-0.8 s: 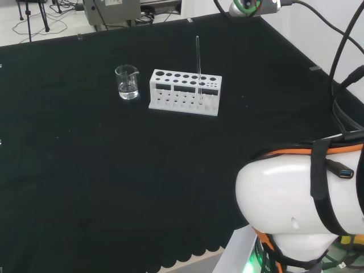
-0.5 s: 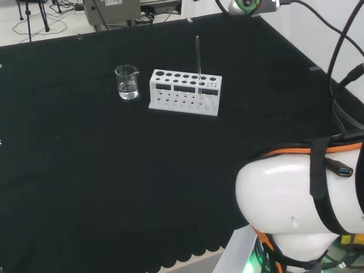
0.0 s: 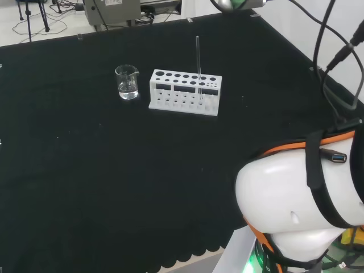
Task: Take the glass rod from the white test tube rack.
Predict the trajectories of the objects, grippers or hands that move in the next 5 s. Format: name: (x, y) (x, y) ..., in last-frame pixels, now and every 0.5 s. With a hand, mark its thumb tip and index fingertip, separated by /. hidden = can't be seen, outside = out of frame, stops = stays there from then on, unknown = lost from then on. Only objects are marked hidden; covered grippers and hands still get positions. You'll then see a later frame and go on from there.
robot hand with white fingertips: outside outside outside (197, 7)/(191, 5) (197, 16)/(191, 13) (197, 25)/(191, 21) (194, 34)/(188, 31) (193, 43)/(187, 39) (195, 46)/(189, 43) (198, 47)/(193, 44) (202, 46)/(196, 43)

